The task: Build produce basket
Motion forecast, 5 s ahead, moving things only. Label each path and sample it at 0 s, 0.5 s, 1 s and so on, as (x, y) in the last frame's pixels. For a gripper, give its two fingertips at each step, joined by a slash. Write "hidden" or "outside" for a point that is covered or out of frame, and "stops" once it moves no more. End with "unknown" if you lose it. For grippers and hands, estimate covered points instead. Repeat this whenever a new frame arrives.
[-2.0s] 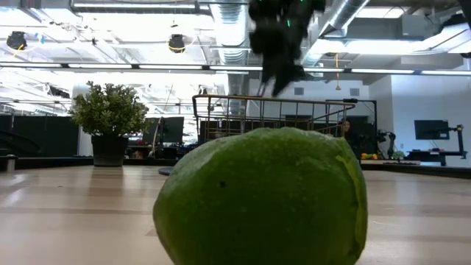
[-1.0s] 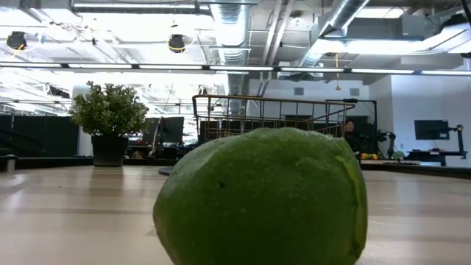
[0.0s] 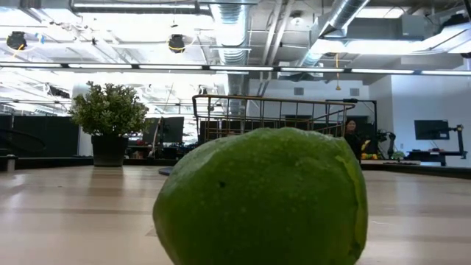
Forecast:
red tomato cluster with leaf: hidden hidden hidden (78, 41) (178, 38) (218, 86) (226, 130) hidden hidden hidden hidden
robot's left gripper: outside outside outside (27, 22)/(27, 22) (183, 18)/(183, 18) (224, 68)/(224, 68) (224, 122)/(224, 122) (223, 124)/(224, 124) (200, 88)/(202, 84) (129, 64)/(134, 59) (92, 76)/(94, 70)
robot's right gripper: outside outside outside outside outside outside/(283, 13) outside/(278, 9) outside/(277, 9) outside/(292, 11) outside outside

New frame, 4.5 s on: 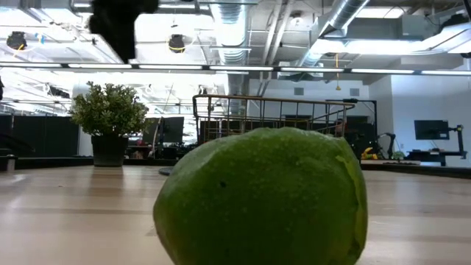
red chili pepper: hidden hidden hidden hidden hidden hidden hidden (258, 69) hidden (310, 77) (300, 114)
robot's left gripper: (129, 64)/(134, 59) (92, 76)/(94, 70) (88, 70)/(80, 63) (83, 66)/(73, 59) (83, 65)/(74, 57) (86, 63)/(76, 55) (85, 63)/(75, 55) (90, 60)/(82, 51) (104, 56)/(103, 45) (110, 56)/(115, 45) (110, 56)/(116, 45)
robot's right gripper: outside outside (215, 125)/(287, 133) (203, 150)/(258, 155) (236, 162)/(296, 159) (217, 196)/(282, 199) (230, 195)/(244, 195) (248, 17)/(257, 22) (294, 10)/(299, 12) (296, 88)/(301, 89) (287, 121)/(291, 122)

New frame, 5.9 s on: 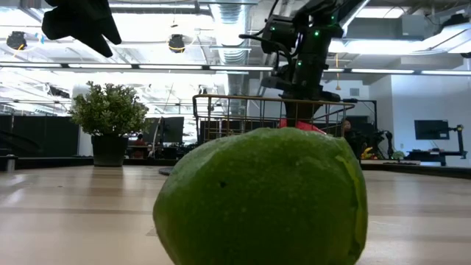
red chili pepper: (301, 129) (295, 132) (291, 135) stops
robot's left gripper: (111, 56)/(118, 45) (111, 56)/(118, 45) (110, 56)/(116, 45) (110, 56)/(116, 45) (112, 56)/(119, 45) (81, 65)/(90, 52) outside outside outside outside outside
robot's right gripper: (287, 131)/(293, 132) (283, 133)/(289, 134) (278, 146)/(285, 146) (271, 134)/(287, 137) (250, 73)/(263, 80) (272, 19)/(281, 30) (286, 13)/(292, 24) (287, 20)/(293, 27) (286, 14)/(291, 22) (288, 17)/(290, 23) (290, 22)/(291, 27)

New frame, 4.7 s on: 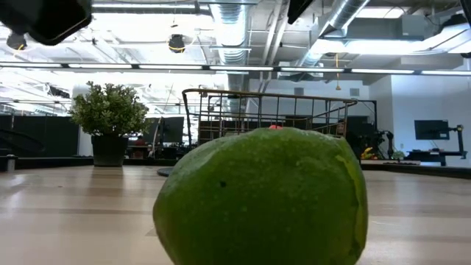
yellow lemon: hidden hidden (1, 180) (44, 148) (115, 95) (186, 42) (207, 43) (211, 66) (217, 107) (217, 123) (209, 136)
robot's left gripper: outside outside outside outside outside (194, 69)/(210, 54) (207, 46)/(214, 40) (213, 69)/(214, 65) (222, 113)/(222, 111) (225, 120)/(226, 116) (219, 84)/(225, 65)
robot's right gripper: (289, 19)/(290, 26) (290, 22)/(290, 27) (290, 22)/(290, 27) (290, 22)/(290, 27) (290, 22)/(290, 27) (290, 22)/(290, 27) (289, 21)/(290, 27) (281, 14)/(290, 24) (275, 3)/(286, 15) outside/(287, 13) outside/(296, 0)

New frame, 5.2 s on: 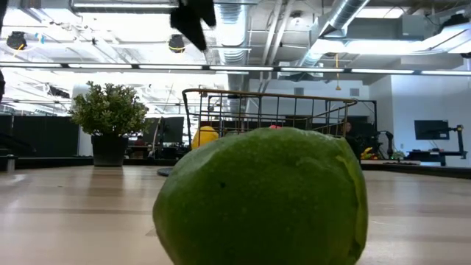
pale green pear: hidden hidden hidden hidden hidden hidden (414, 43) (359, 46) (296, 80) (282, 126) (281, 130)
robot's left gripper: (206, 53)/(213, 31) (161, 9)/outside outside outside outside outside outside outside (149, 2)/outside (152, 10)/outside (152, 10)/outside
robot's right gripper: outside outside outside outside outside outside outside (314, 45)/(327, 50) (276, 86)/(283, 89) (271, 136)/(275, 137) (256, 92)/(266, 101)

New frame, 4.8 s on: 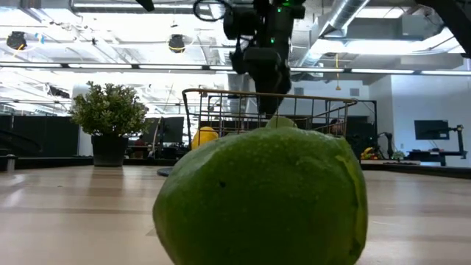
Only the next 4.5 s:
robot's left gripper: (152, 10)/outside (151, 8)/outside outside outside outside outside (143, 21)/outside (123, 42)/outside (107, 72)/outside (126, 79)/(111, 17)
robot's right gripper: (261, 117)/(269, 122) (250, 46)/(260, 62) outside outside outside outside outside outside outside outside

